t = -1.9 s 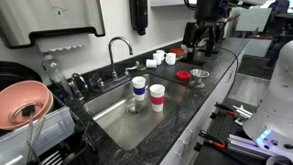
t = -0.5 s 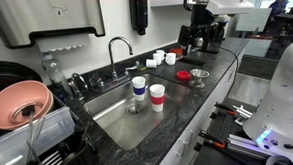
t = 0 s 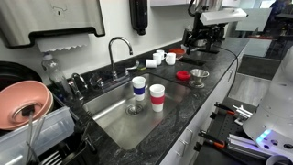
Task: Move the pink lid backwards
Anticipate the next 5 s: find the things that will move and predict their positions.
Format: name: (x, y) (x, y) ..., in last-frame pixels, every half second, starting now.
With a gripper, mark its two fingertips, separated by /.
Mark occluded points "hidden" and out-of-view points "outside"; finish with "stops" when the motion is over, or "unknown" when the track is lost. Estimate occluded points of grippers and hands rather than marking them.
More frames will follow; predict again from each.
gripper: (205, 50)/(188, 53) (205, 50)/(188, 53) (205, 50)/(188, 53) (205, 50)/(188, 53) (196, 50)/(180, 52) (192, 56)/(177, 57) (192, 56)/(177, 57) (192, 57)/(177, 57) (189, 62)/(174, 61) (188, 66)/(174, 65) (188, 65)/(174, 64)

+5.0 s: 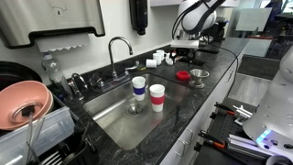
pink lid: (183, 75) (183, 75) (183, 75) (183, 75) (183, 75) (182, 75) (180, 75) (176, 70) (171, 66) (168, 62) (168, 62)
gripper: (188, 65)/(174, 64) (184, 68)/(170, 66) (179, 71)/(168, 67) (181, 70)/(171, 66) (182, 73)/(174, 69) (179, 75)/(175, 73) (177, 74)/(175, 73) (174, 69)/(173, 69) (167, 63)/(166, 62) (163, 60)/(162, 59) (163, 60)/(162, 59)

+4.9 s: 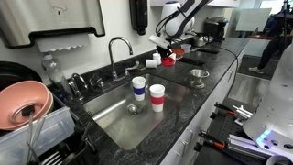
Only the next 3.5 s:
pink lid: (168, 62) (168, 61) (167, 62) (167, 62) (168, 63) (168, 64) (165, 66) (162, 68)
gripper: (163, 60)/(162, 59) (163, 60)/(162, 59) (159, 62)/(157, 62) (162, 63)/(160, 63) (163, 63)/(161, 63) (163, 68)/(161, 68) (159, 69)/(158, 69) (159, 67)/(155, 69)

